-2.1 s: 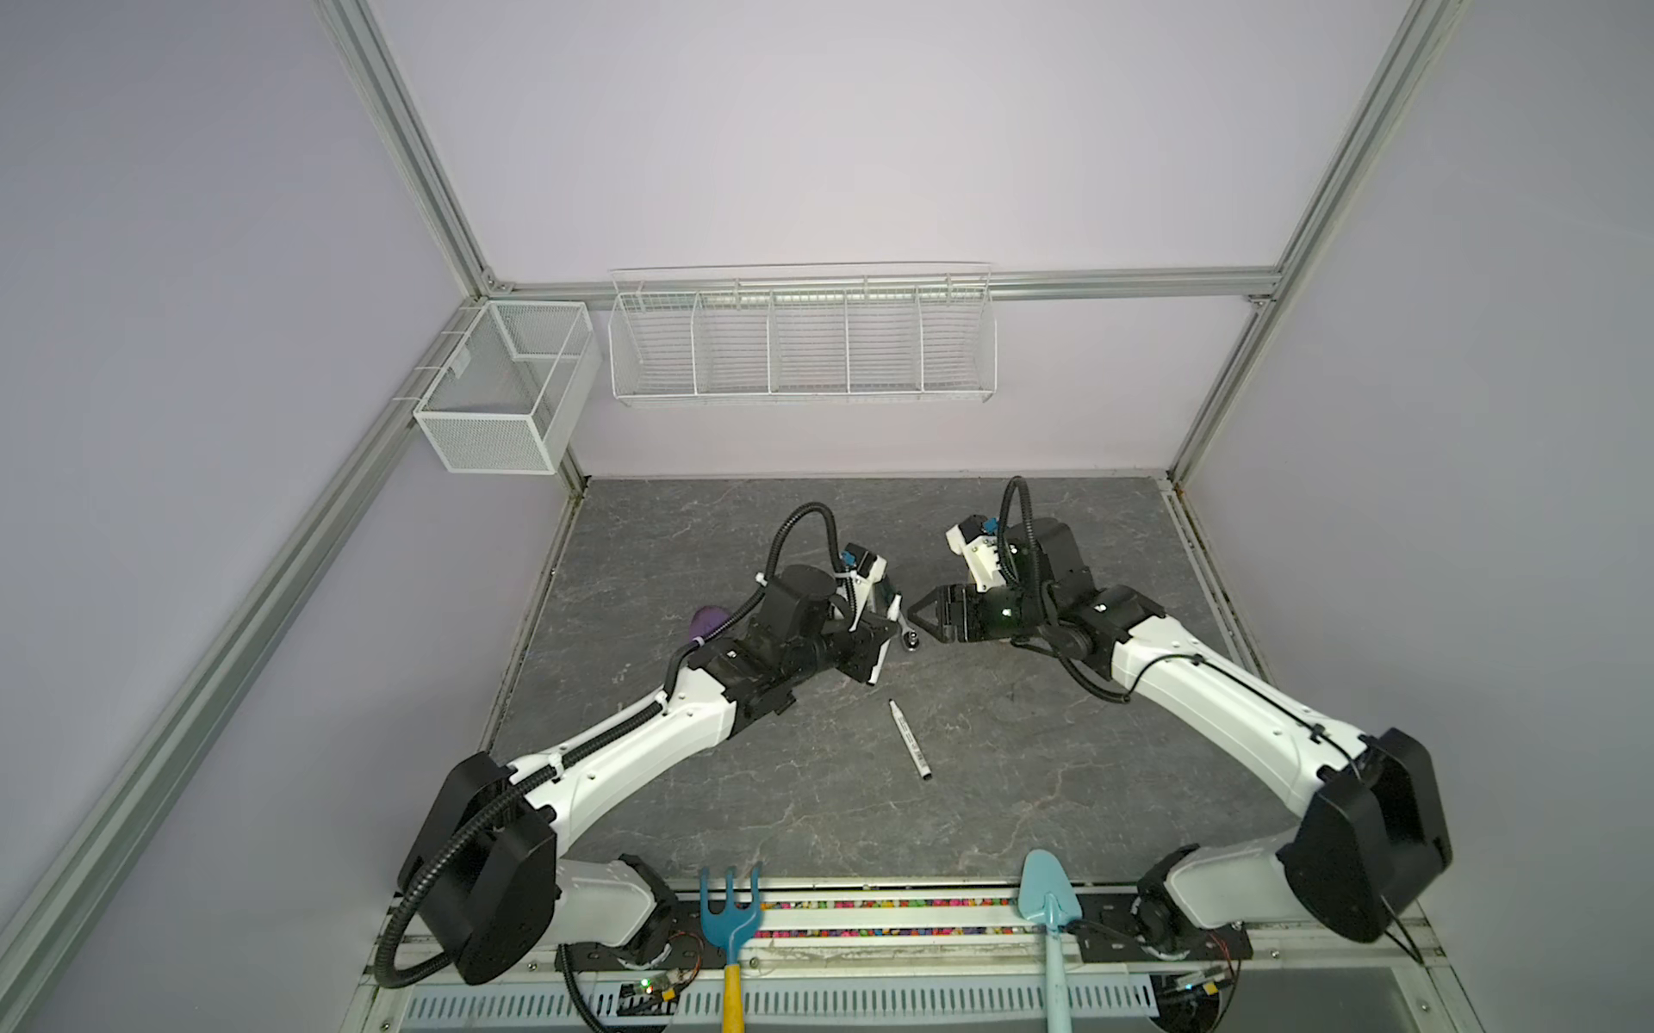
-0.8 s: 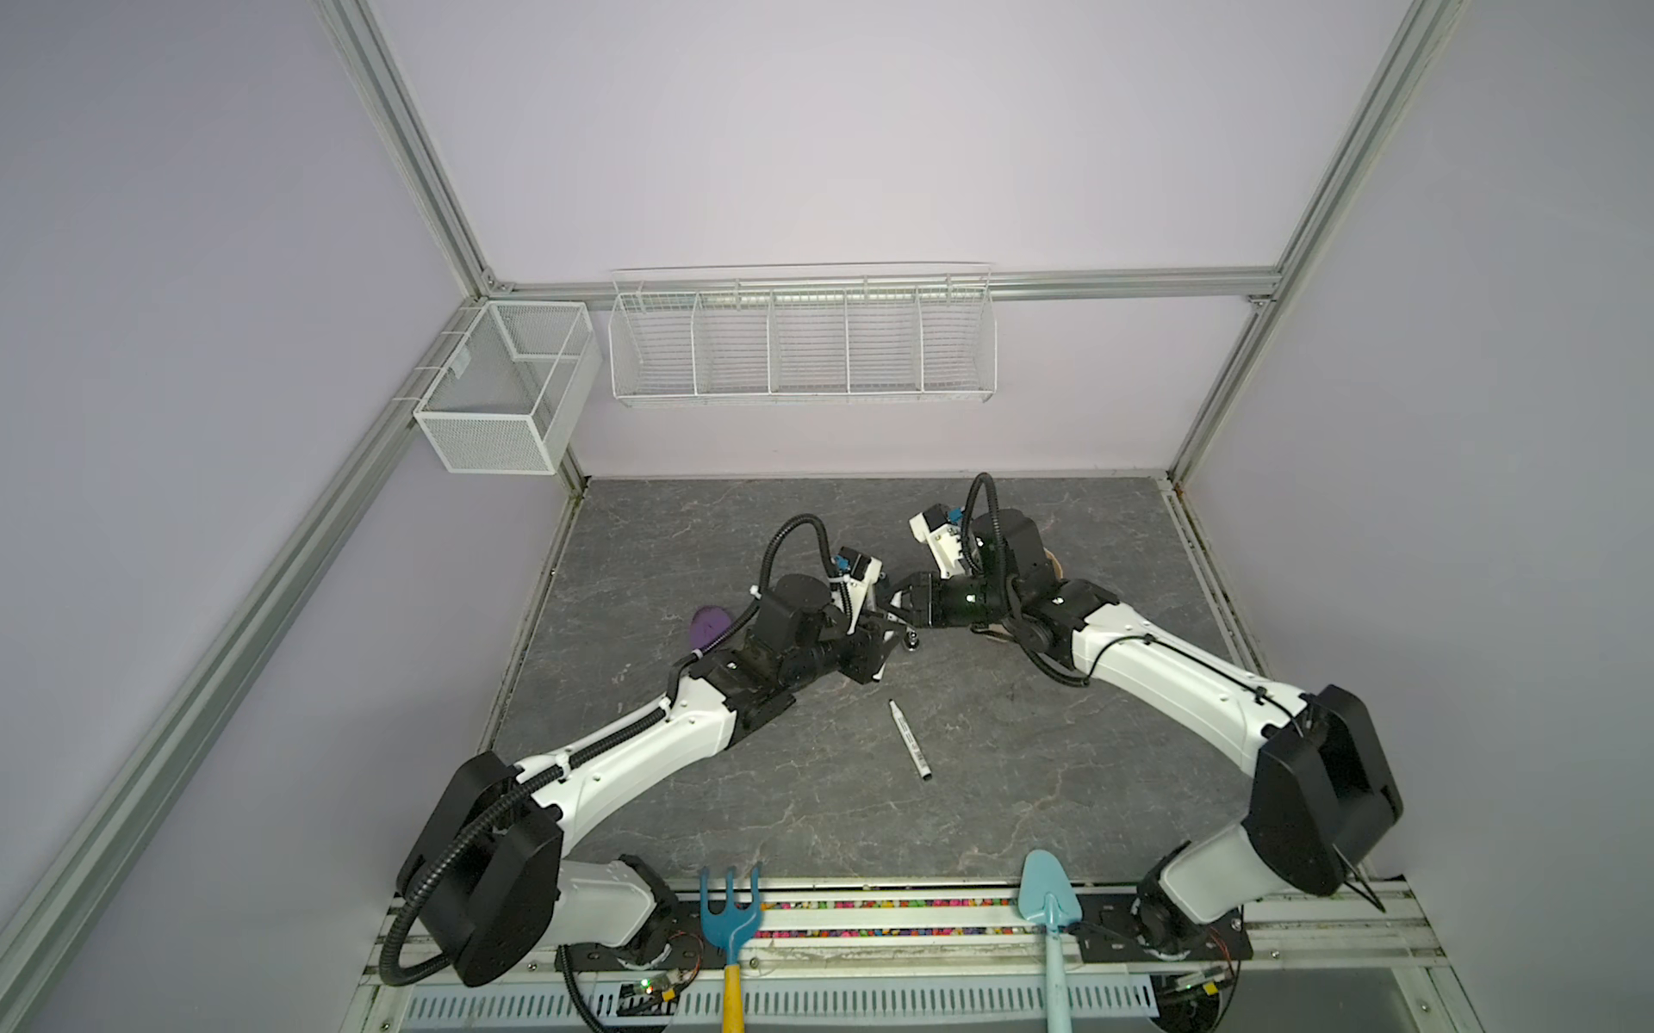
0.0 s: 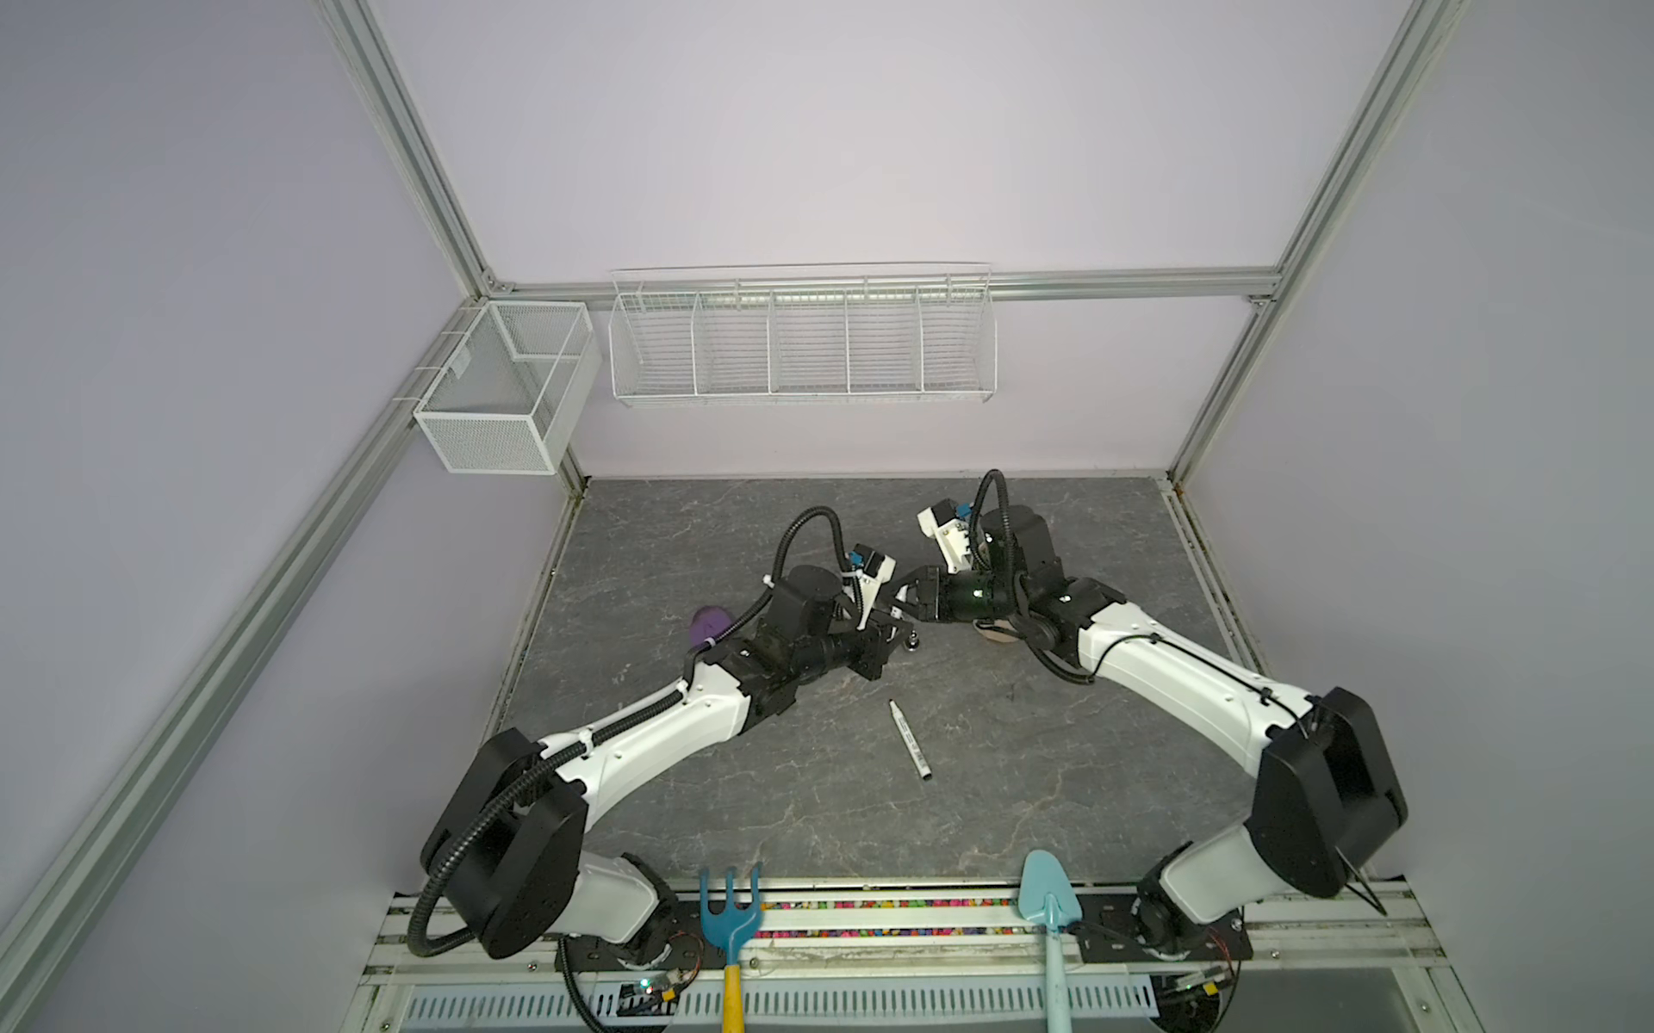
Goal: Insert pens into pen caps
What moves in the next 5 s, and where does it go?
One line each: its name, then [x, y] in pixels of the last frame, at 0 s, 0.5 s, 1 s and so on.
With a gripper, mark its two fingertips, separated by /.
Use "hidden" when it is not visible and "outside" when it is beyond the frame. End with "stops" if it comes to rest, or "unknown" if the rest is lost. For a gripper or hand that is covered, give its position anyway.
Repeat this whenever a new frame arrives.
white marker pen: [894, 620] [793, 604] hidden hidden hidden hidden hidden hidden hidden hidden hidden
black pen cap: hidden [778, 702] hidden hidden hidden hidden [832, 728] [866, 752] hidden hidden hidden
black pen cap: [786, 697] [786, 697] hidden hidden hidden hidden hidden [832, 692] stops
robot's left gripper: [903, 626]/[908, 628] [799, 607]/[806, 607] [685, 627]/[692, 624] [681, 631]/[688, 627] [683, 634]/[690, 631] [689, 635]/[695, 631] [698, 635]/[705, 631] stops
robot's right gripper: [882, 593]/[887, 594] [858, 640]/[892, 632] [776, 728]/[812, 697] [767, 717]/[802, 685] [767, 709]/[794, 682] [777, 701]/[794, 683] [827, 708]/[844, 687] [849, 725]/[880, 692] [880, 779]/[904, 737] stops

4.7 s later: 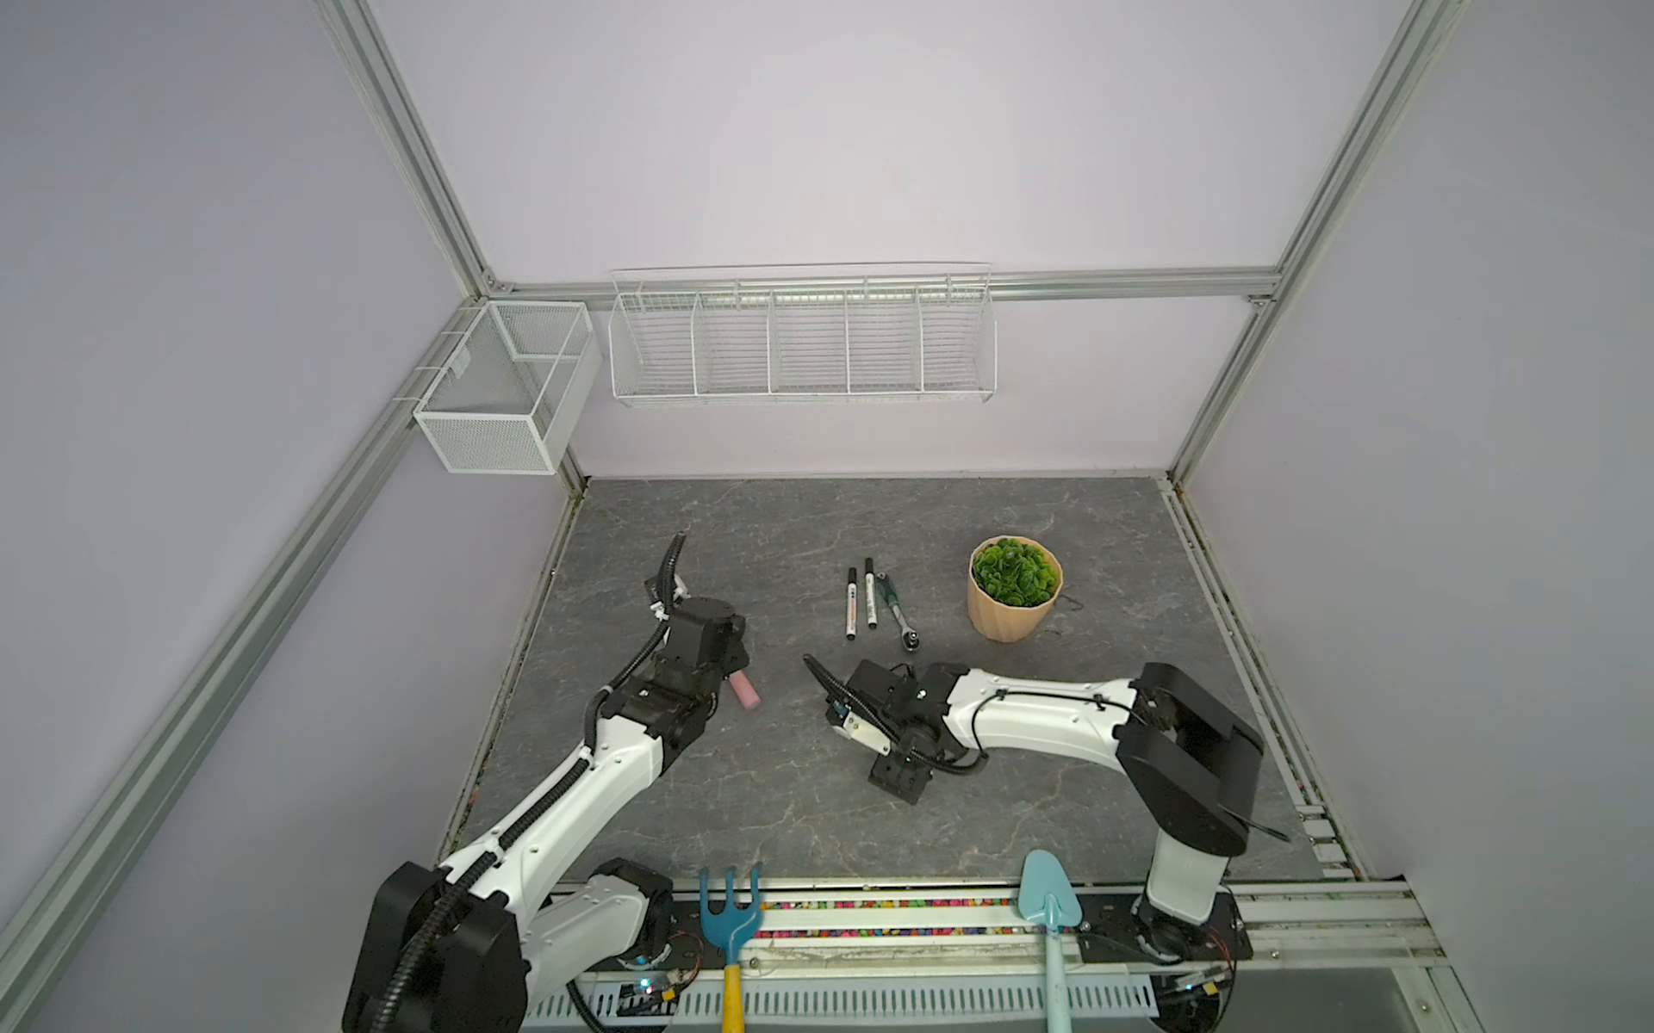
white marker pen: hidden hidden hidden [781, 633] [840, 646] [841, 647] [842, 649] [843, 651] [846, 649] [846, 639] [842, 629]
robot's left gripper: [705, 633]/[712, 630] [707, 633]/[714, 630] [715, 630]/[721, 627] [789, 634]/[795, 633] [852, 643]/[857, 645] [856, 648]/[861, 650] [856, 649]/[861, 651] [855, 648]/[860, 651] [856, 645]/[861, 647] [861, 621]/[866, 624] [853, 616]/[860, 620]
robot's right gripper: [891, 785]/[910, 743] [891, 786]/[906, 751] [899, 768]/[902, 762] [862, 646]/[868, 643] [852, 574]/[857, 573] [842, 572]/[846, 572] [842, 581]/[846, 580] stops

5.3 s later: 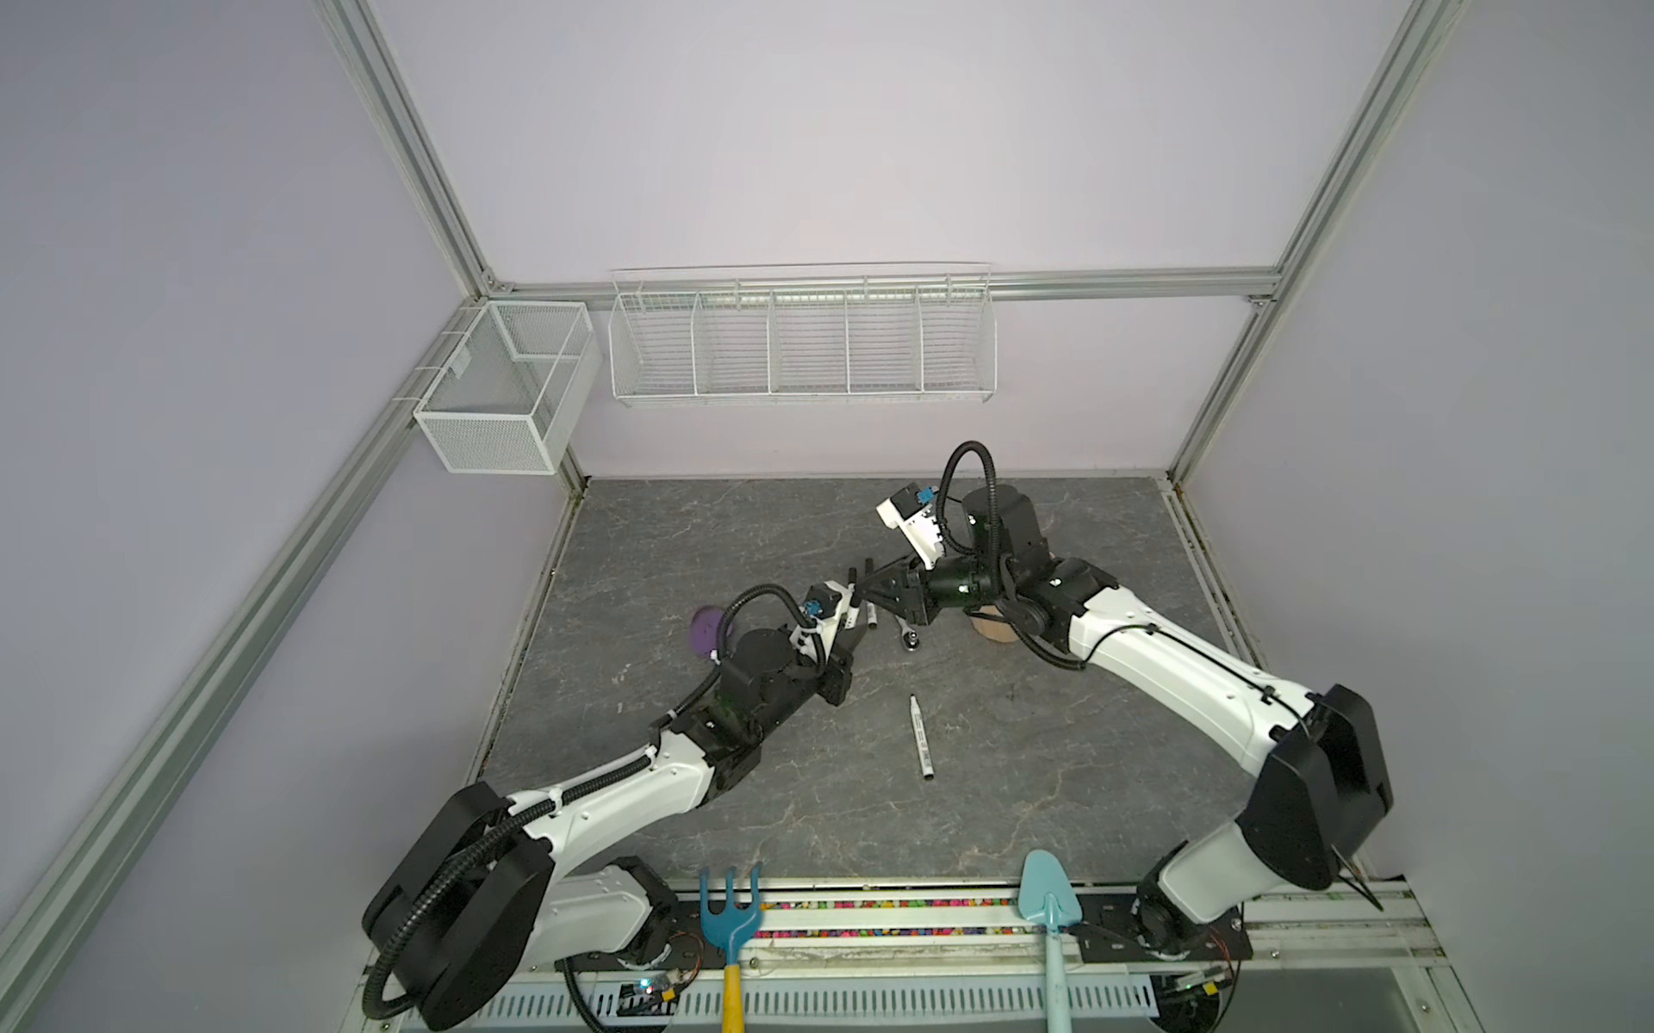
white marker pen: [840, 622] [840, 620] [843, 622] [844, 624] [846, 626] [853, 633] [859, 638] [862, 642] [865, 645] [870, 647] [878, 651]
black pen cap: [861, 584] [850, 609] [858, 584] [858, 585] [860, 588] [868, 598] [876, 605] [879, 607] [880, 608] [891, 614] [903, 619]
robot's left gripper: [855, 621]/[861, 625] [852, 607]/[859, 611] [852, 614]/[859, 618] [856, 618]/[862, 622] [857, 622]/[863, 626] [863, 632]/[869, 636] [867, 637]/[873, 642] [870, 639]/[876, 644] [870, 643]/[875, 648] [879, 645]/[885, 651] [888, 647]/[893, 653]
robot's right gripper: [854, 592]/[859, 588] [843, 621]/[859, 608] [863, 584]/[880, 573] [852, 584]/[862, 579] [854, 590]/[859, 588] [864, 604]/[869, 601] [870, 610]/[873, 607] [874, 612]/[877, 609] [873, 616]/[877, 613] [890, 620]/[892, 619] [903, 623]/[904, 621]

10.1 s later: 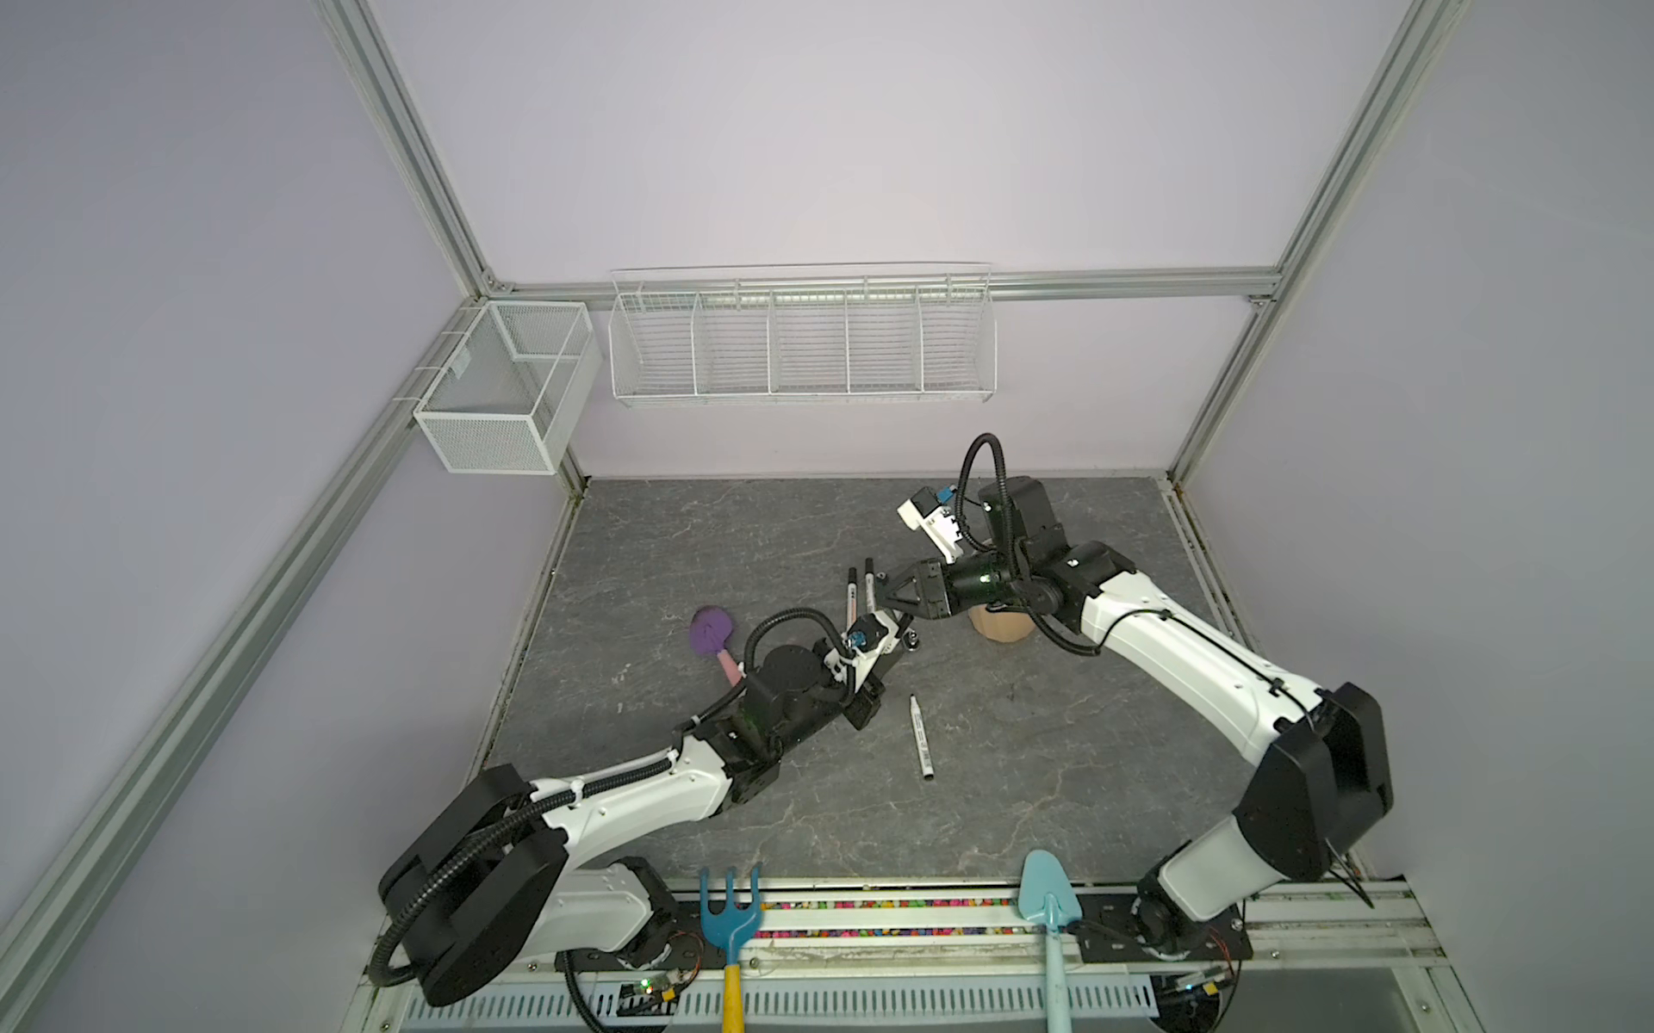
white marker pen: [879, 648] [881, 651] [881, 648] [876, 640] [866, 623] [859, 610] [858, 607] [865, 617] [889, 639] [886, 615] [832, 596]
black pen cap: [902, 612] [907, 625] [905, 620] [897, 612] [885, 589] [873, 577] [870, 575] [880, 580] [899, 598] [893, 577] [835, 553]
robot's left gripper: [894, 646]/[899, 652] [900, 652]/[905, 658] [901, 649]/[907, 655] [900, 643]/[905, 648] [882, 616]/[888, 620] [872, 609]/[878, 612] [868, 604]/[874, 607] [884, 614]/[889, 617] [905, 632]/[910, 635] [906, 616]/[911, 619] [842, 596]/[848, 596]
robot's right gripper: [876, 598]/[883, 597] [892, 579]/[902, 576] [884, 617]/[894, 613] [883, 610]/[887, 609] [865, 590]/[869, 588] [857, 588]/[861, 587] [850, 586]/[854, 584] [865, 588]/[869, 587] [879, 613]/[889, 614] [914, 558]/[946, 566] [944, 558]/[981, 568]

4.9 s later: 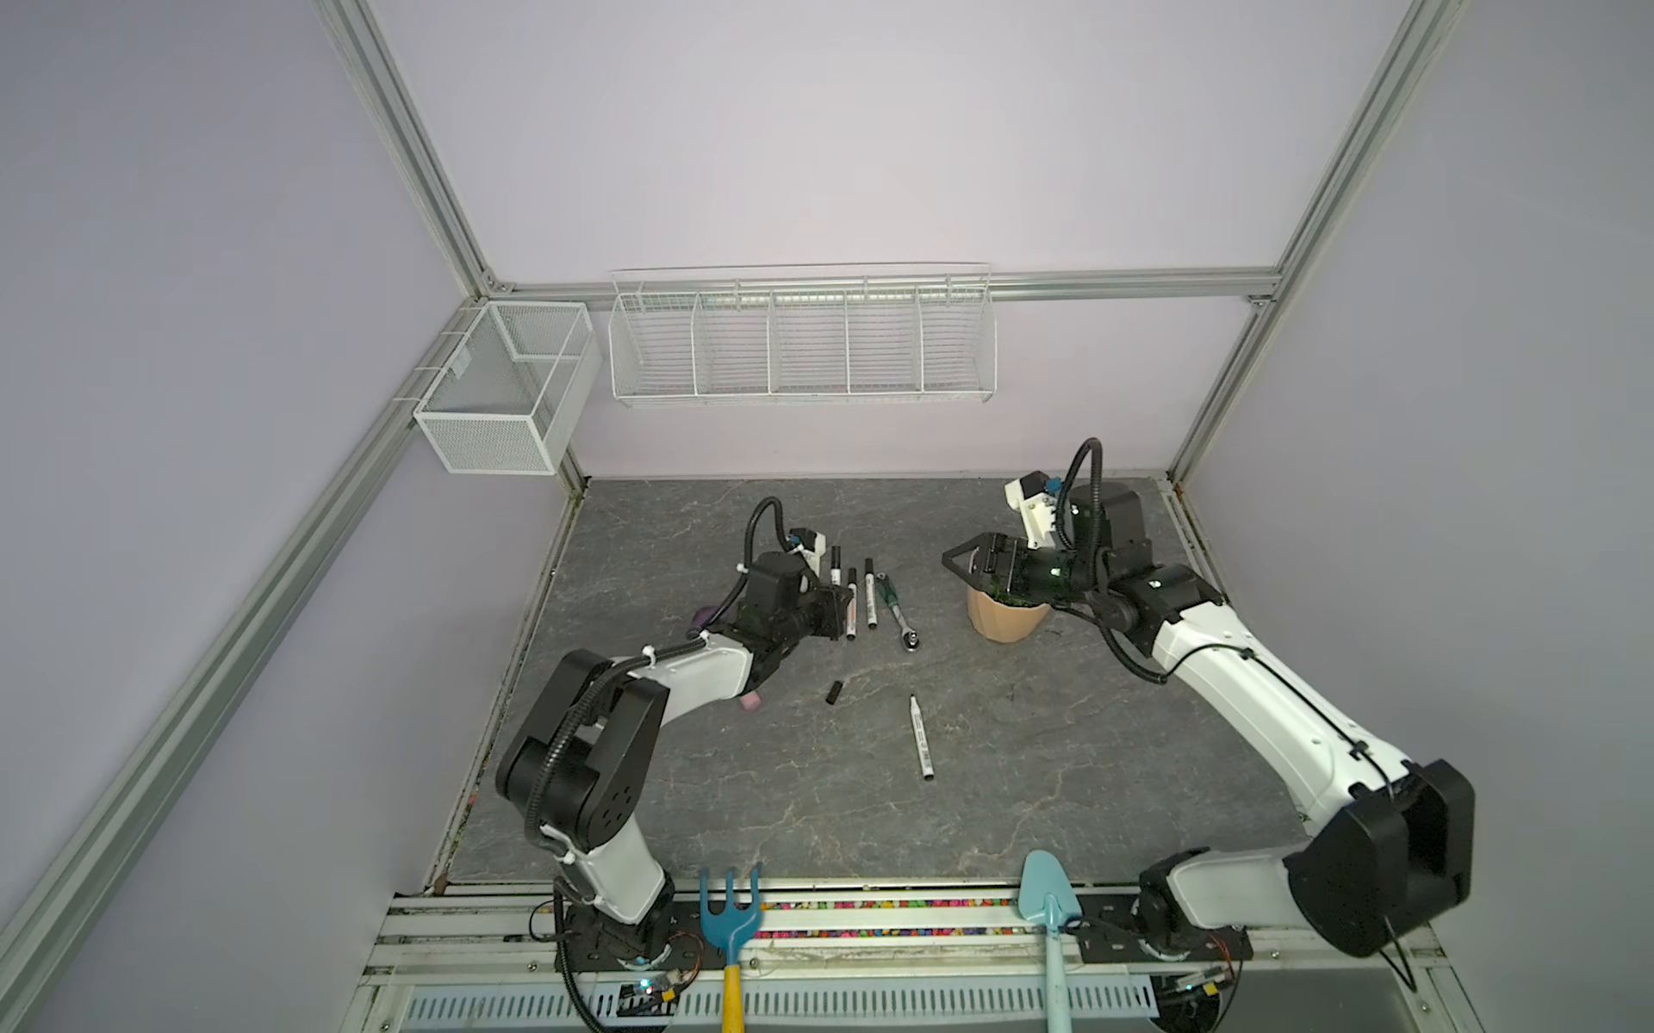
white marker pen: [920, 736] [920, 736] [920, 736] [917, 736] [912, 653] [894, 596] [897, 591] [897, 591] [899, 586] [910, 604] [910, 607]
black pen cap: [835, 553] hidden [845, 586] [835, 589] [827, 586] hidden hidden hidden hidden hidden hidden
robot's left gripper: [844, 595]/[850, 595] [830, 617]/[836, 617] [826, 611]/[848, 610] [800, 598]/[827, 596] [832, 640]/[856, 644] [875, 625]/[897, 636] [884, 629]/[903, 639] [899, 610]/[916, 621] [913, 608]/[916, 610] [920, 623]/[923, 626] [916, 617]/[925, 623]
robot's right gripper: [944, 557]/[981, 568] [942, 581]/[979, 591] [902, 705]/[942, 696] [909, 731]/[925, 724] [906, 645]/[913, 644] [886, 585]/[891, 585] [889, 579]/[894, 579] stops

